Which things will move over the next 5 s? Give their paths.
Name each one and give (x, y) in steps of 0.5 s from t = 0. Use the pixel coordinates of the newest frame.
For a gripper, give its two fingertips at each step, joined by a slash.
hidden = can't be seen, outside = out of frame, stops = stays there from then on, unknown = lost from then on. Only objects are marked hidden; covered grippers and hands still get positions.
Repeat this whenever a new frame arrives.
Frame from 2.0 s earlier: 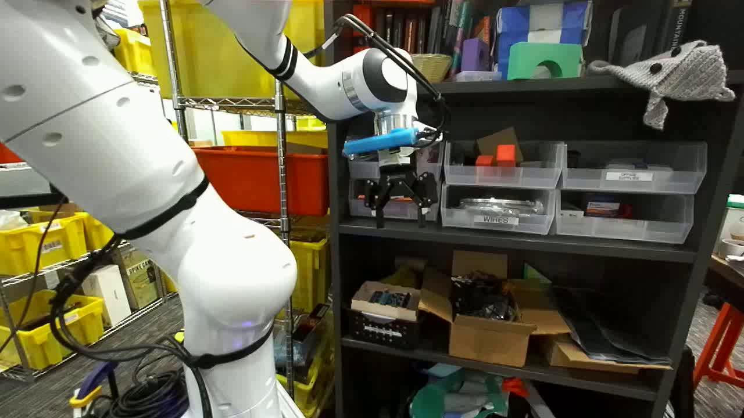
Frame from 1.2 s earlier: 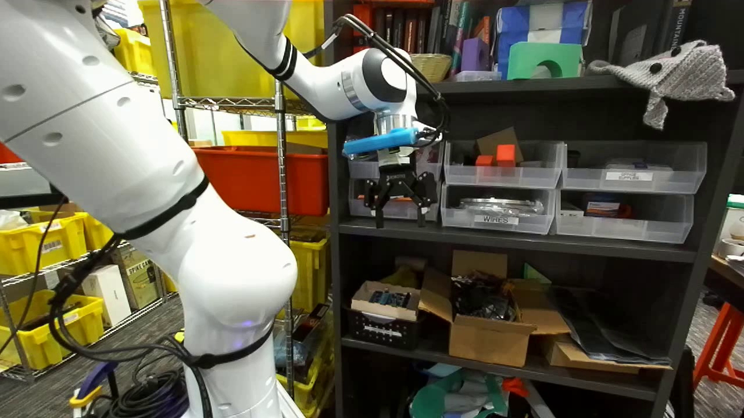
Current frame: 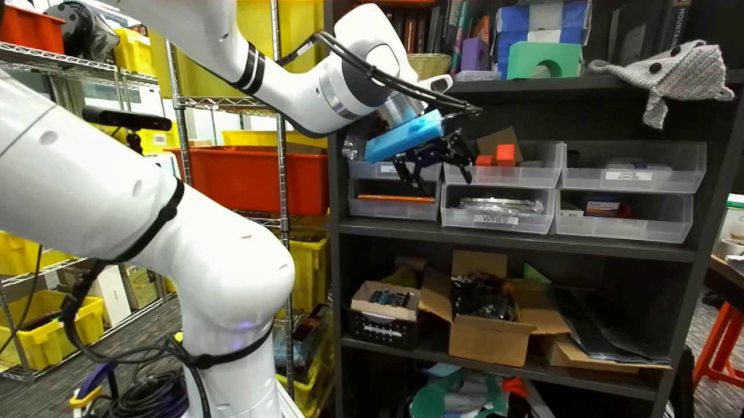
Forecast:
gripper: (469, 183)/(429, 195) (468, 168)/(429, 182) (464, 127)/(429, 144) (494, 100)/(459, 118) (493, 116)/(458, 134) (489, 116)/(455, 135) (491, 126)/(456, 139) (498, 121)/(462, 132) (505, 124)/(466, 131) (506, 125)/(466, 129) (514, 132)/(474, 134)

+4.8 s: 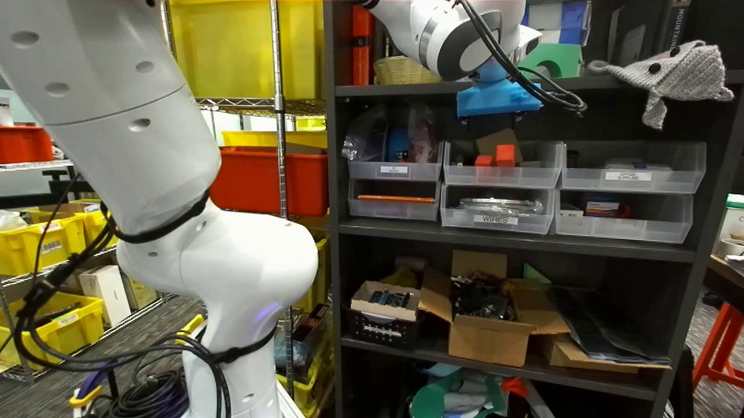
long red block: (506, 160) (506, 160) (506, 160) (506, 160) (505, 160) (508, 152) (514, 135) (521, 120) (535, 106) (524, 92) (509, 82)
gripper: (511, 128)/(471, 131) (516, 140)/(477, 141) (524, 147)/(485, 148) (524, 149)/(486, 149) (522, 151)/(486, 151) (513, 156)/(497, 156) (523, 140)/(505, 140) (532, 119)/(512, 121) (543, 105)/(521, 109) (532, 91)/(511, 98) (512, 82)/(493, 90)

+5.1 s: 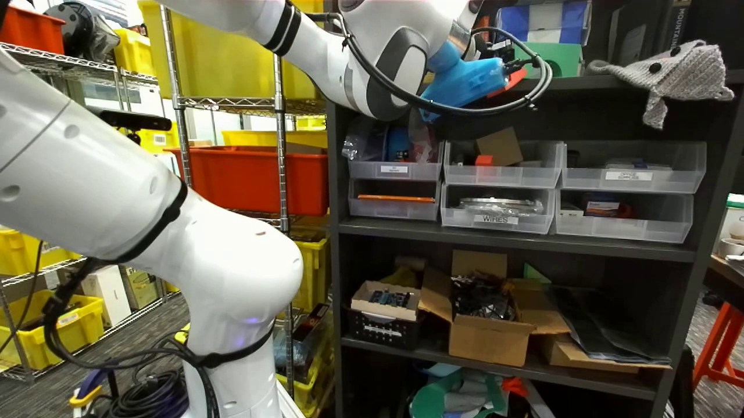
long red block: (505, 80) (492, 62) (475, 40) (462, 22) hidden hidden hidden hidden hidden (393, 2) (392, 8)
gripper: (508, 78)/(490, 87) (493, 66)/(476, 76) (479, 27)/(461, 41) (459, 14)/(444, 29) outside outside outside outside outside/(383, 0) outside/(383, 7) outside/(382, 7)

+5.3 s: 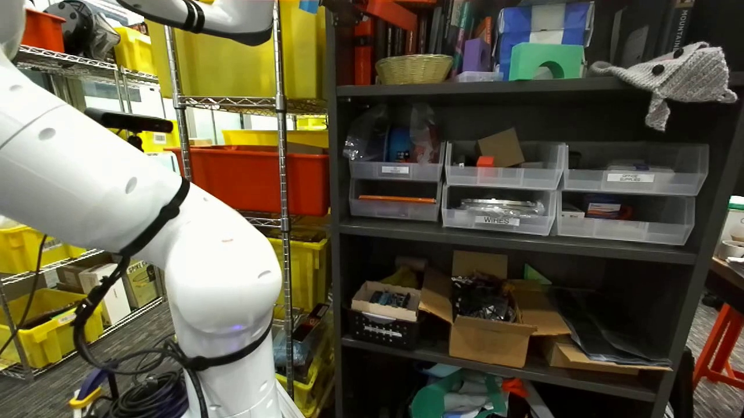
long red block: (391, 13) (389, 20) (392, 21) (392, 22) (395, 27) (402, 46) (407, 51) (407, 51) (407, 51) (407, 51) hidden
gripper: outside/(381, 15) (390, 7)/(383, 24) (392, 6)/(385, 22) (395, 9)/(387, 25) (396, 8)/(387, 24) (398, 9)/(386, 29) outside/(375, 34) outside/(377, 16) outside/(395, 3) outside/(424, 36) (471, 43)/(439, 77)

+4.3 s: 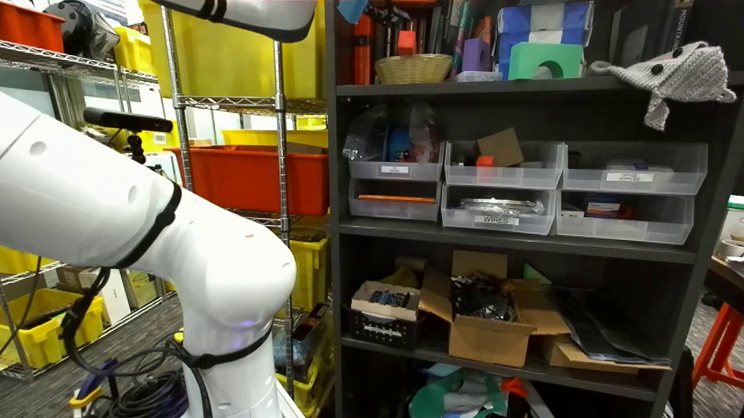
gripper: outside/(412, 15) (463, 22)/(432, 59) (475, 61)/(443, 92) (475, 63)/(442, 94) (491, 87)/(455, 113) (525, 100)/(487, 125) (536, 99)/(497, 123) (536, 96)/(497, 121) (545, 121)/(505, 142) (532, 142)/(495, 158) (517, 128)/(483, 144)

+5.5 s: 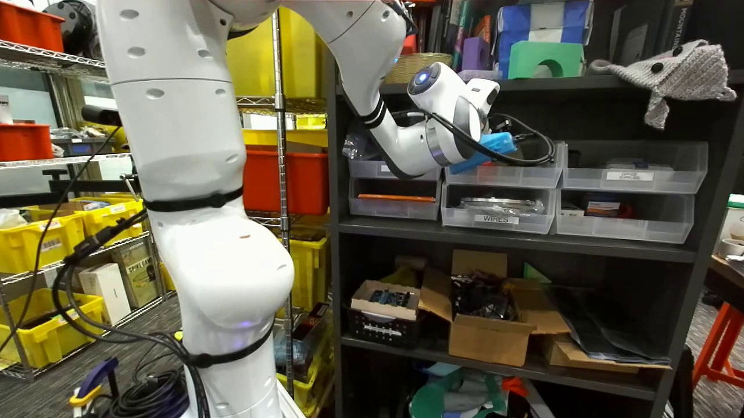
gripper: (513, 145)/(480, 158) (509, 153)/(477, 165) (510, 146)/(477, 159) (505, 133)/(472, 147) (495, 149)/(463, 162) (494, 151)/(462, 164) (498, 152)/(466, 164) (502, 154)/(470, 165) (495, 162)/(477, 168) (489, 163)/(482, 165) (488, 143)/(487, 144)

